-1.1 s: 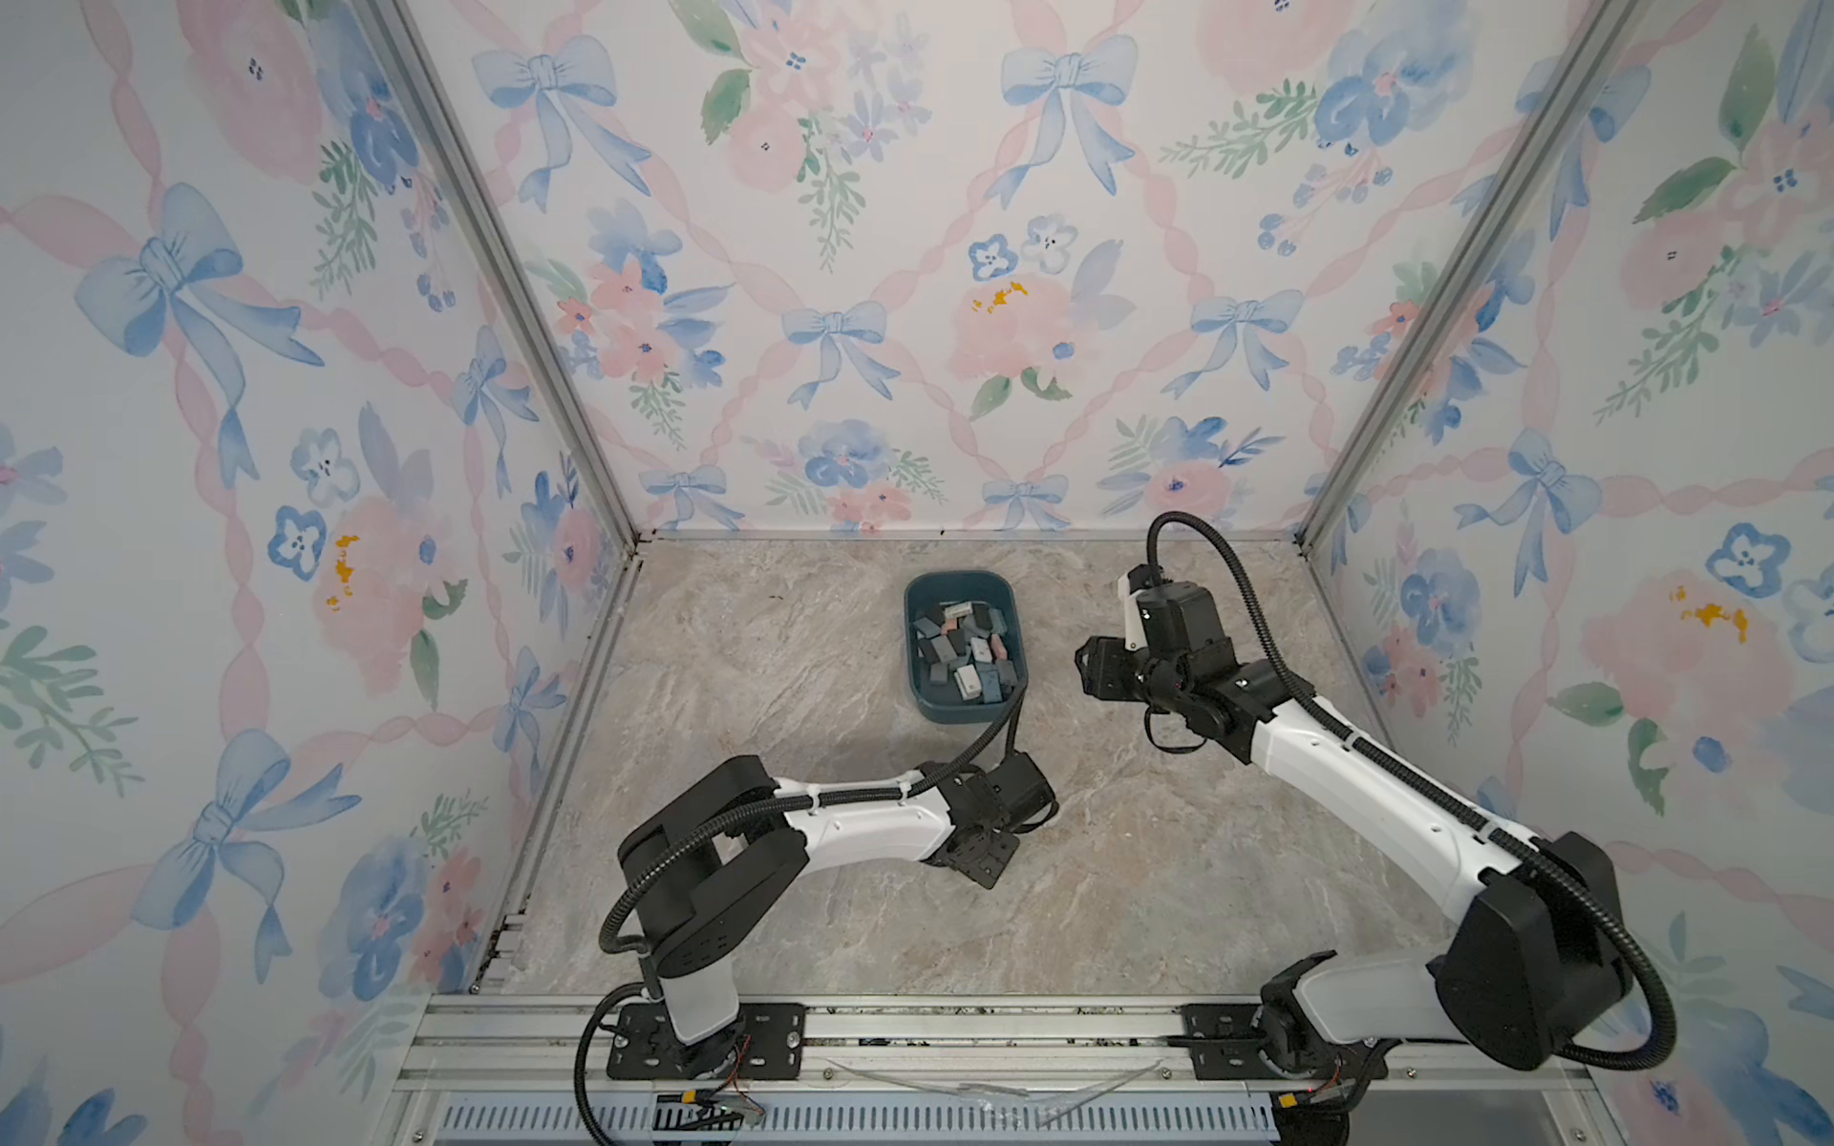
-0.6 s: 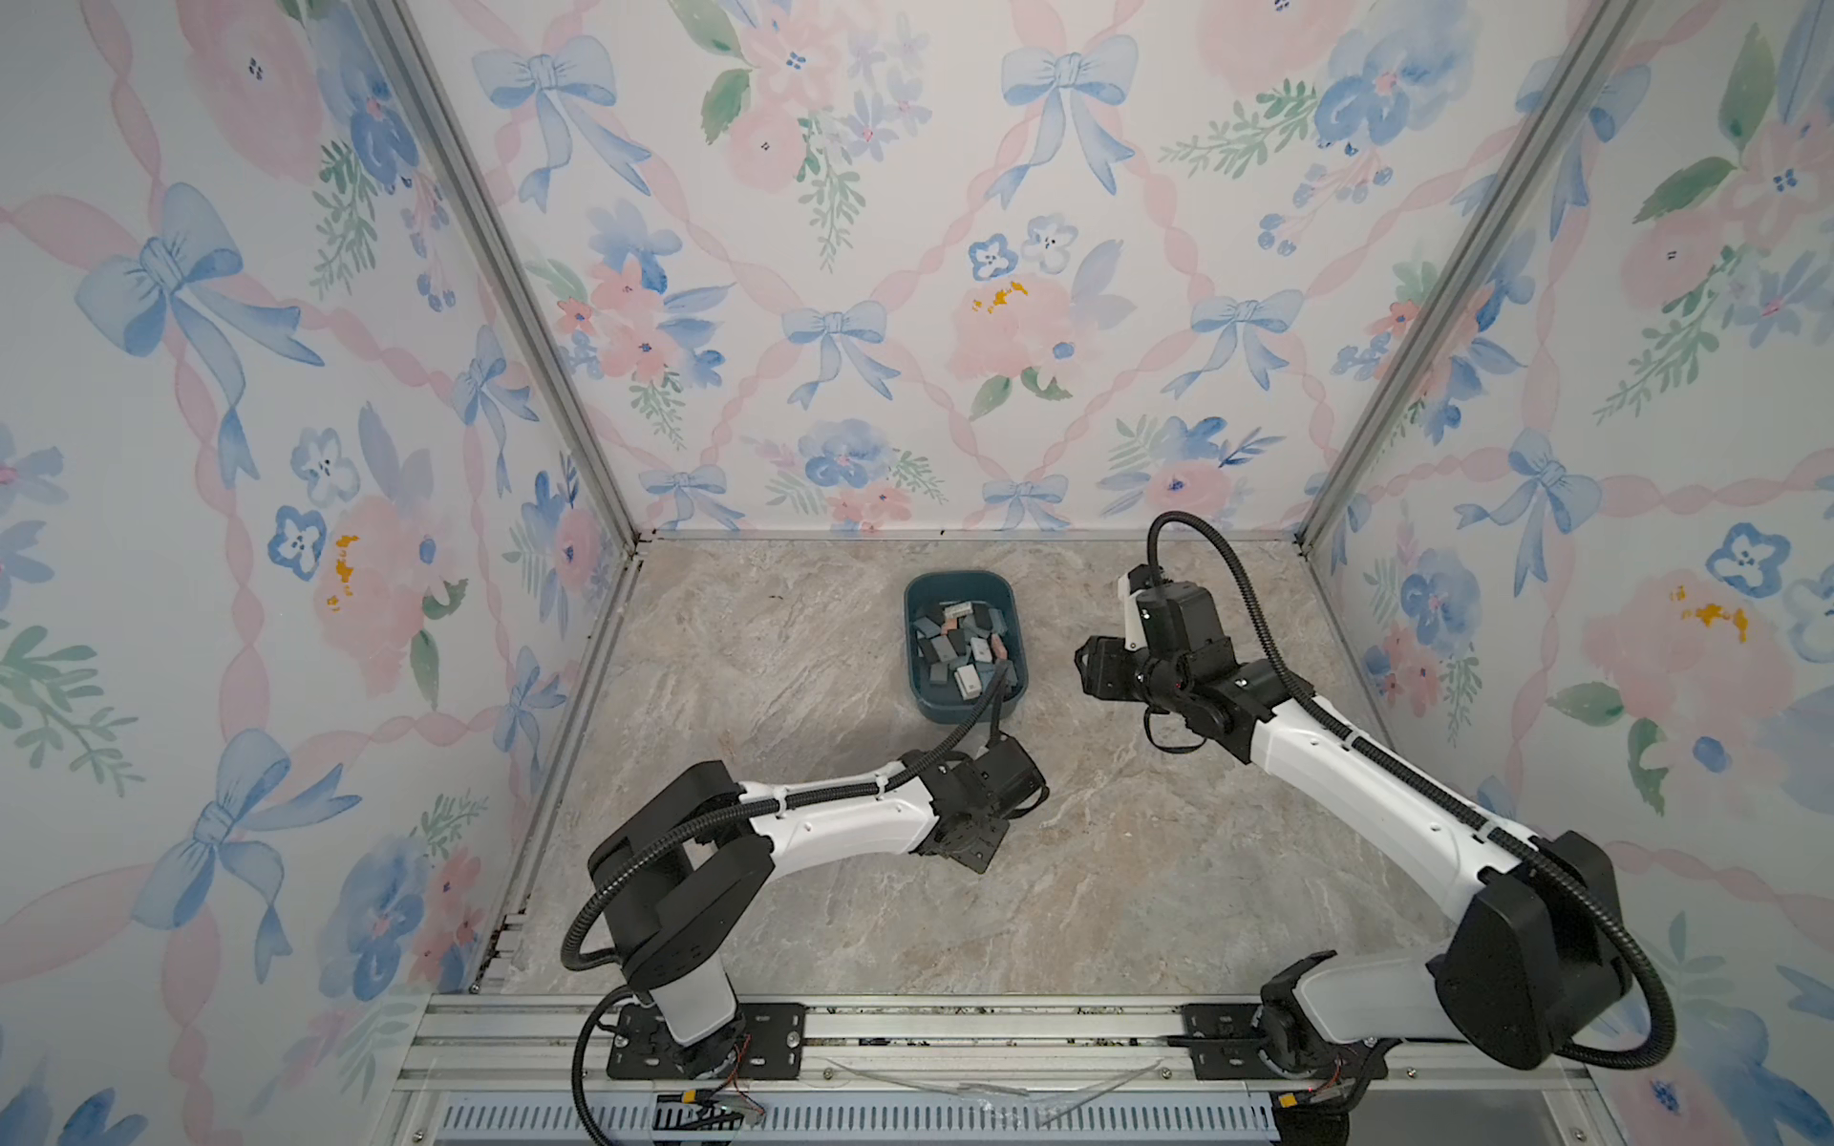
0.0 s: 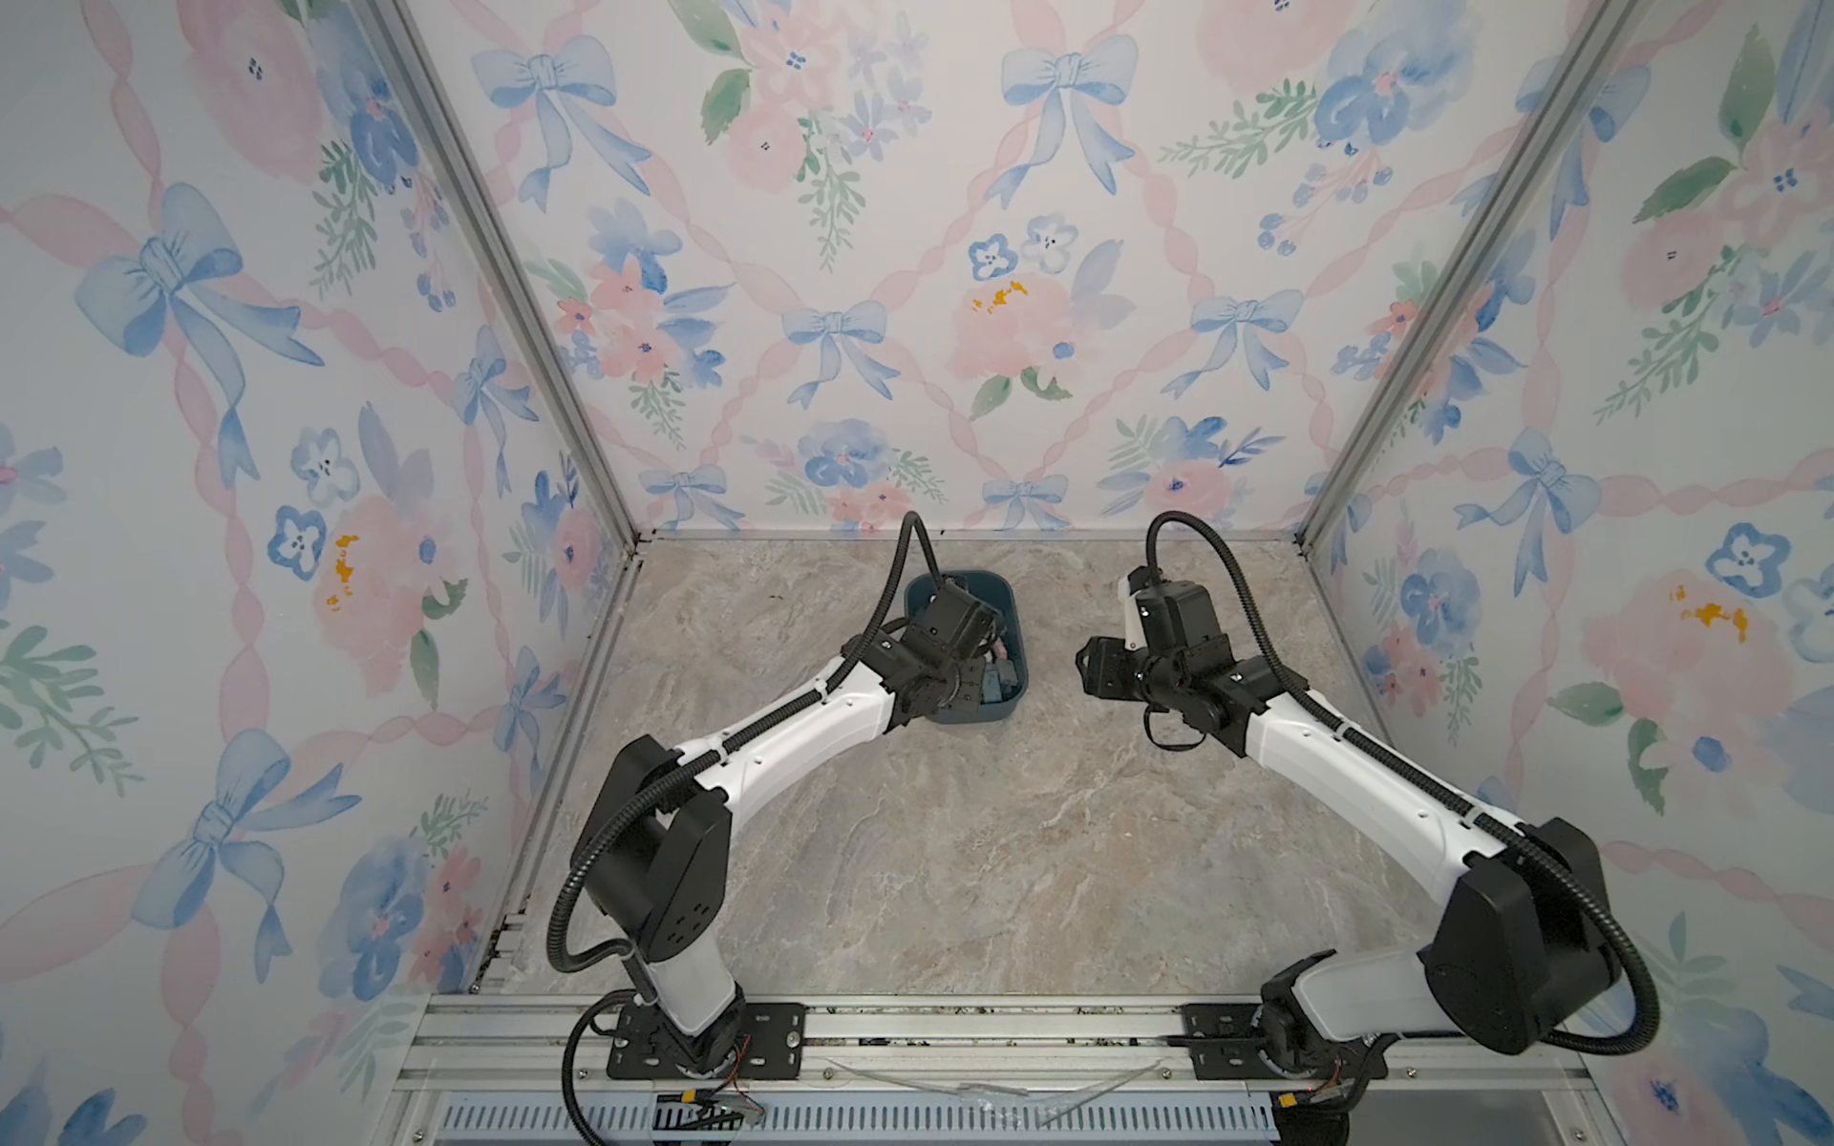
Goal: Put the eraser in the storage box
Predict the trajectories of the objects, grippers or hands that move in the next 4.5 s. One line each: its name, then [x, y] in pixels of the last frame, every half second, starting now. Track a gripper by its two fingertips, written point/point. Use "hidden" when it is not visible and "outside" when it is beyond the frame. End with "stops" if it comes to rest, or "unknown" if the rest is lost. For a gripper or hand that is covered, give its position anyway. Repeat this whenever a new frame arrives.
robot's left gripper: [944, 676]/[961, 679] [964, 656]/[979, 658] [964, 653]/[984, 655] [949, 631]/[991, 634] [883, 570]/[958, 577] [689, 697]/[767, 679] [666, 738]/[739, 719] [686, 720]/[754, 710] [718, 692]/[784, 692] [720, 695]/[787, 696]
robot's right gripper: [1079, 658]/[1117, 661] [1093, 652]/[1131, 657] [1095, 655]/[1133, 660] [1101, 653]/[1141, 658] [1115, 640]/[1183, 639] [1184, 692]/[1257, 696] [1200, 712]/[1269, 719] [1183, 697]/[1249, 698] stops

